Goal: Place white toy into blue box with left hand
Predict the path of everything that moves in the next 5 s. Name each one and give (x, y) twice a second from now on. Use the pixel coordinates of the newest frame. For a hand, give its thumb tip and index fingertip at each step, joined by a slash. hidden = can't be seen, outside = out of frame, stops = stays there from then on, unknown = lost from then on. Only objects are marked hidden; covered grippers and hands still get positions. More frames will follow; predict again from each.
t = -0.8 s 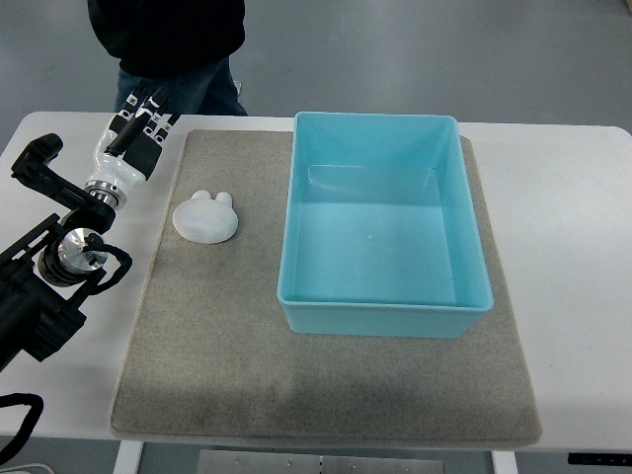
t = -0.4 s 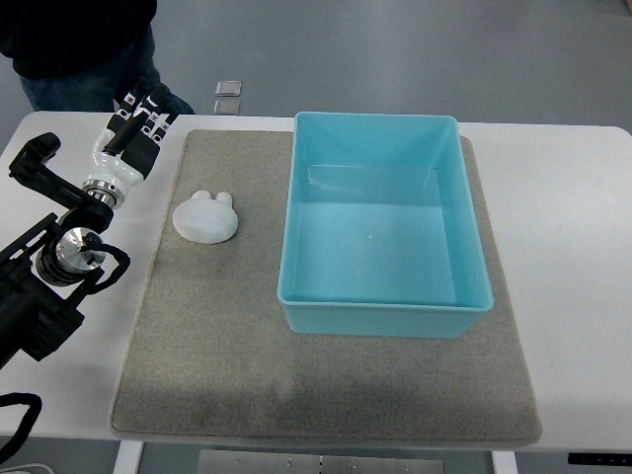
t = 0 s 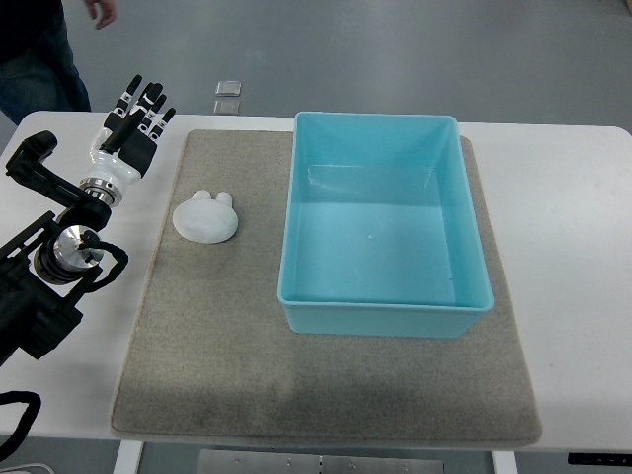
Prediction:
left robot hand: (158, 86)/(138, 77) (156, 84)/(136, 74) (158, 92)/(135, 71) (167, 104)/(149, 68) (171, 132)/(169, 84) (174, 165)/(188, 106) (177, 197)/(208, 127) (168, 229)/(210, 160) (175, 242)/(217, 176) (183, 249)/(223, 194) (192, 249)/(221, 210)

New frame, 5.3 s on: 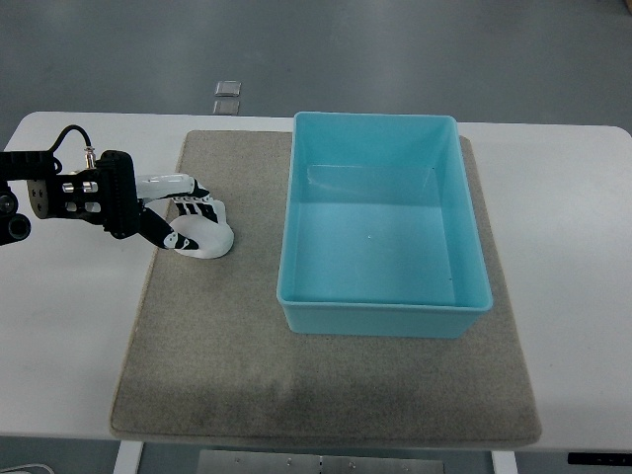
white plush toy: (202, 232) (202, 204) (256, 134) (351, 184) (389, 235) (404, 260) (398, 258) stops
left robot hand: (197, 246)/(217, 219) (203, 209)/(217, 186) (257, 139)/(275, 113) (351, 190)/(370, 164) (369, 236)/(404, 196) (335, 213)/(375, 151) (283, 110)/(281, 58) (231, 45)/(201, 5) (180, 41)/(146, 19) (145, 52)/(114, 47) (157, 70)/(136, 71)

